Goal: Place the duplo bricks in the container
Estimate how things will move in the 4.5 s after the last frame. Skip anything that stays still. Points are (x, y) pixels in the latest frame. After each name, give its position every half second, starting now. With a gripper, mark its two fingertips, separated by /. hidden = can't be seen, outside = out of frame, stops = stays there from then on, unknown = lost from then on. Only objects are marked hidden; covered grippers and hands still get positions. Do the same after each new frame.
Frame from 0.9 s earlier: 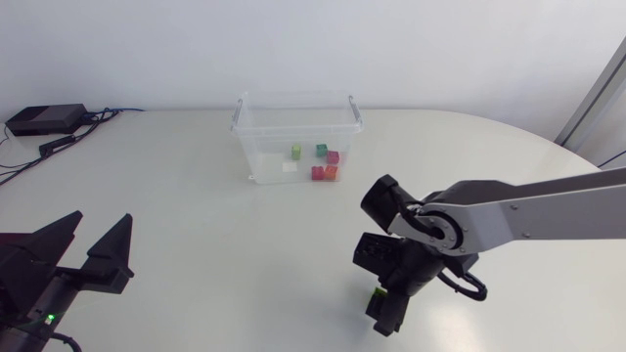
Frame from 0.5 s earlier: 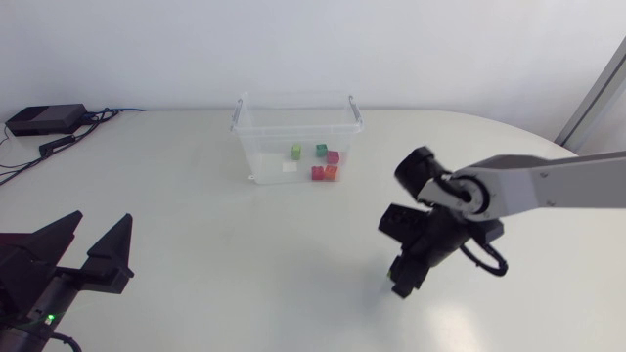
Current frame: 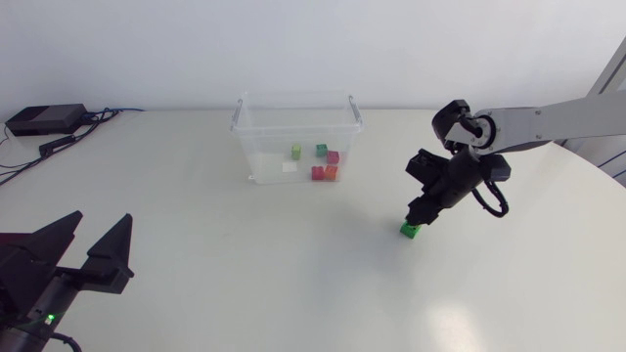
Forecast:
lime green duplo brick: (414, 220) hidden hidden hidden (344, 109) (300, 145) (273, 167) stops
green duplo brick: (410, 229) hidden hidden hidden (341, 113) (332, 146) (326, 166) stops
right gripper: (409, 223)/(419, 213) (403, 236)/(414, 225) (379, 190)/(391, 180) (355, 145)/(368, 135) (340, 102)/(356, 92) (355, 67)/(386, 52) (403, 73)/(448, 58) (501, 139)/(558, 131) (518, 179)/(576, 175) (504, 206)/(558, 205)

